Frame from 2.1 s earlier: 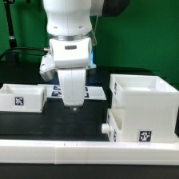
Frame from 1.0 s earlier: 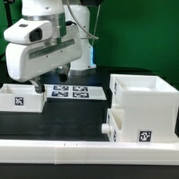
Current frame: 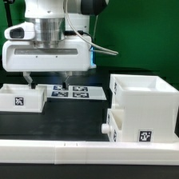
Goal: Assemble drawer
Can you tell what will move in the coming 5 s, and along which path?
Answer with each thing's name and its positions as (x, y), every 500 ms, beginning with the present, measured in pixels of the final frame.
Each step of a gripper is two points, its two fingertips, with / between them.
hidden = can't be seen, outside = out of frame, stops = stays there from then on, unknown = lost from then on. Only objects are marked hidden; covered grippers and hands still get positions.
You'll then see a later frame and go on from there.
white drawer with knob: (21, 97) (21, 97) (21, 97) (21, 97) (21, 97) (23, 98) (29, 96) (36, 93) (44, 93) (52, 94) (60, 94)
gripper: (35, 88)/(61, 88) (35, 88)/(62, 88) (33, 96)/(59, 95) (28, 100)/(54, 99) (35, 100)/(55, 100) (44, 100)/(46, 100) (44, 100)/(46, 100) (57, 89)/(59, 89) (57, 90)/(58, 90) (56, 90)/(56, 89) (53, 91)/(53, 90)

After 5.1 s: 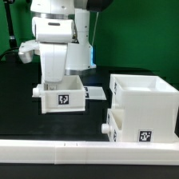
white drawer with knob: (62, 94) (62, 94) (66, 95) (74, 100) (81, 105) (88, 109) (92, 110) (96, 110) (97, 110) (100, 110) (101, 110)
gripper: (52, 90)/(52, 90) (49, 91)/(49, 90) (56, 92)/(56, 91) (71, 99)/(71, 98) (71, 100)/(71, 99) (77, 104)/(77, 103) (79, 105)/(79, 104) (82, 105)/(82, 104) (83, 105)/(83, 104) (88, 105)/(88, 104) (90, 105)/(90, 104)

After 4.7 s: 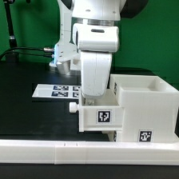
white drawer with knob: (102, 110) (101, 110) (101, 110) (101, 110) (101, 110) (101, 110) (106, 110) (116, 110) (127, 110) (134, 110) (135, 110)
gripper: (89, 105)/(89, 104) (89, 104)/(89, 104) (89, 104)/(89, 103) (91, 103)/(89, 95) (76, 85)/(75, 76) (59, 90)/(58, 80) (44, 105)/(43, 92) (63, 111)/(63, 97) (86, 111)/(85, 96) (98, 111)/(98, 96) (79, 106)/(82, 91)

